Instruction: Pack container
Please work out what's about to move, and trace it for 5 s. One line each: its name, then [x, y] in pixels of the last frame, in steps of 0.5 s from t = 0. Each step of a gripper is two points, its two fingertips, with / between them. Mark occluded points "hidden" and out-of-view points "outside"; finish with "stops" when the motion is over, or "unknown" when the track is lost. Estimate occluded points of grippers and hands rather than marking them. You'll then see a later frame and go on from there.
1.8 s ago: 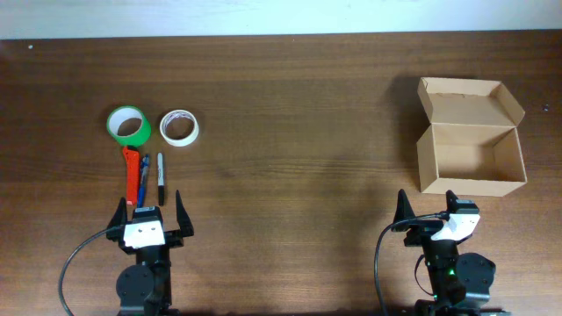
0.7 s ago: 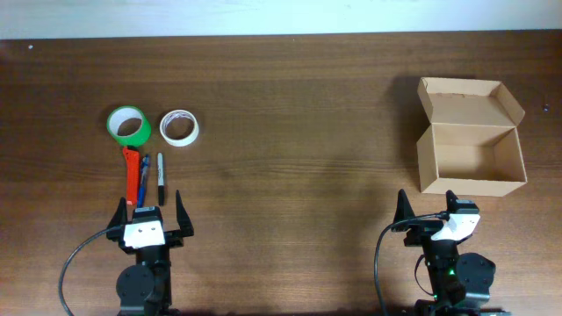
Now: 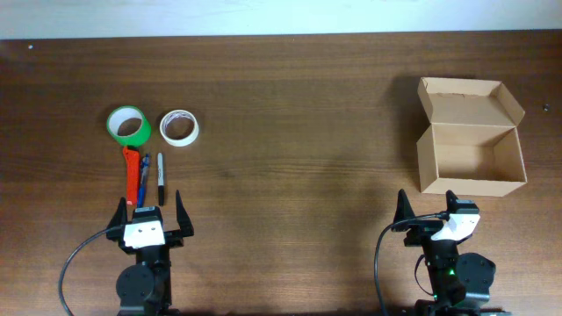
open cardboard box: [472, 140] [472, 140] [472, 140] [472, 140] [472, 140] [467, 134] [444, 106] [422, 78] [377, 67] [297, 81] [268, 96]
robot's left gripper: [125, 200]/[174, 192] [122, 194]/[173, 188] [58, 116]/[115, 106] [38, 125]/[88, 108] stops
robot's right gripper: [403, 191]/[447, 192] [411, 184]/[456, 187] [462, 129]/[526, 133] [512, 120]/[556, 140] [518, 129]/[560, 140] [513, 144]/[548, 152] [511, 158]/[517, 159] [490, 144]/[490, 144] [397, 80]/[397, 80] [331, 103]/[331, 103] [308, 121]/[308, 121]

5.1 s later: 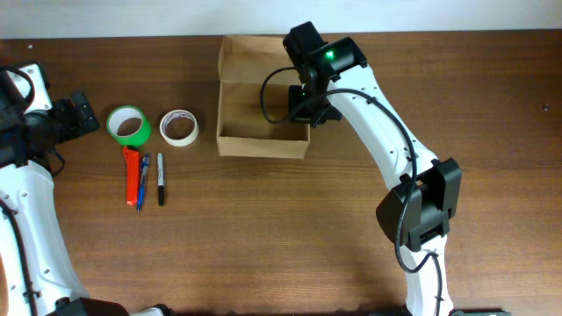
open cardboard box: [264, 99] [257, 110] [249, 121] [257, 110] [268, 105] stops
robot's left gripper: [37, 125]/[87, 109] [37, 125]/[87, 109] [37, 125]/[87, 109] [37, 125]/[87, 109] [37, 125]/[87, 109] [37, 125]/[87, 109] [79, 106]/[121, 94] [133, 115]/[172, 108] [129, 142]/[162, 134] [87, 129]/[120, 117] [91, 144]/[119, 132]
robot's right gripper: [307, 119]/[307, 119] [308, 121]/[308, 121] [300, 113]/[300, 113] [306, 105]/[307, 105] [305, 108]/[320, 101] [303, 79]/[333, 64] [416, 34]/[473, 32] [545, 48]/outside stops

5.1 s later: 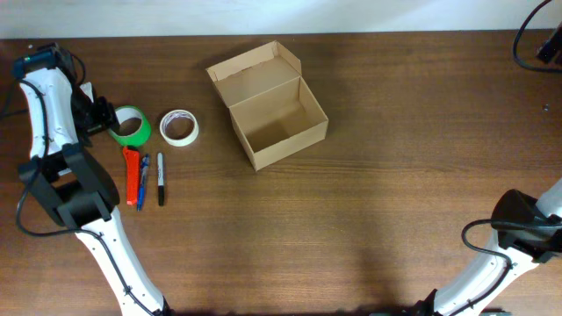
green tape roll: [129, 126] [126, 134] [118, 88] [202, 67] [275, 88] [281, 97] [285, 101] [289, 105] [288, 107] [286, 109] [285, 111]
orange utility knife: [132, 176] [127, 197] [126, 201] hidden [126, 201] stops
robot's left gripper: [95, 144]/[119, 134] [115, 147]/[115, 147] [98, 102]/[99, 102] [201, 56]/[202, 56] [258, 96]/[259, 96] [266, 78]/[267, 78] [272, 95]/[272, 96] [277, 95]/[278, 96] [276, 100]/[277, 101] [270, 102]/[270, 102] [269, 101]/[276, 104]

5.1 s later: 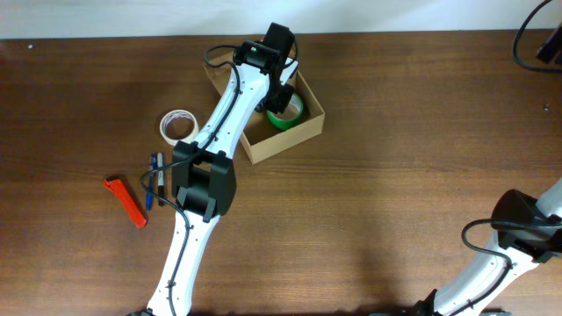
white tape roll: [179, 128] [179, 128] [179, 128] [179, 128] [179, 128] [179, 128] [179, 128] [179, 126] [195, 107] [246, 58] [272, 84]
robot's left gripper: [269, 101]/[277, 104] [280, 84]/[287, 88] [192, 67]/[212, 75] [111, 127]/[145, 124] [149, 149]/[171, 144] [157, 127]/[176, 123] [160, 129]/[177, 126] [168, 131]/[168, 131] [151, 85]/[151, 85] [225, 49]/[225, 49] [258, 74]/[258, 74]

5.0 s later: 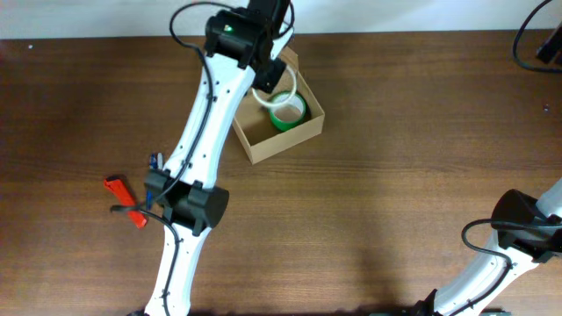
white tape roll: [274, 86] [279, 101] [286, 106] [289, 105] stops
robot's left gripper: [258, 77]/[258, 77] [267, 86]/[267, 86] [274, 98]/[274, 98] [277, 95]/[277, 95] [265, 89]/[283, 99] [211, 41]/[238, 54] [64, 108]/[105, 109] [102, 192]/[130, 180] [121, 222]/[146, 206] [114, 205]/[138, 189] [118, 209]/[139, 194]

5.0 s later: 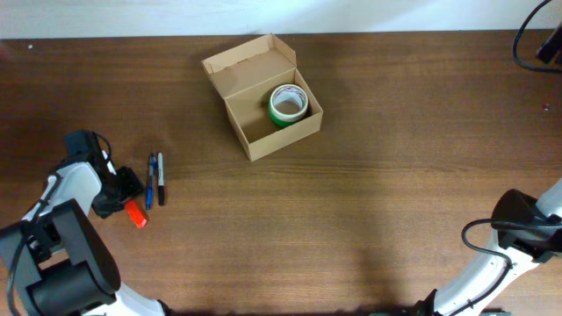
orange utility knife: [126, 201] [128, 202] [114, 125] [167, 78] [266, 79] [268, 93] [266, 106] [275, 116] [276, 121] [274, 124] [273, 127]
robot's left gripper: [118, 209]/[139, 194] [128, 201]/[130, 199] [94, 124]/[98, 122] [201, 41]/[206, 44] [270, 70]/[273, 73] [274, 84]/[276, 88] [271, 98]/[273, 101] [284, 108]/[286, 111] [282, 116]/[284, 119] stops

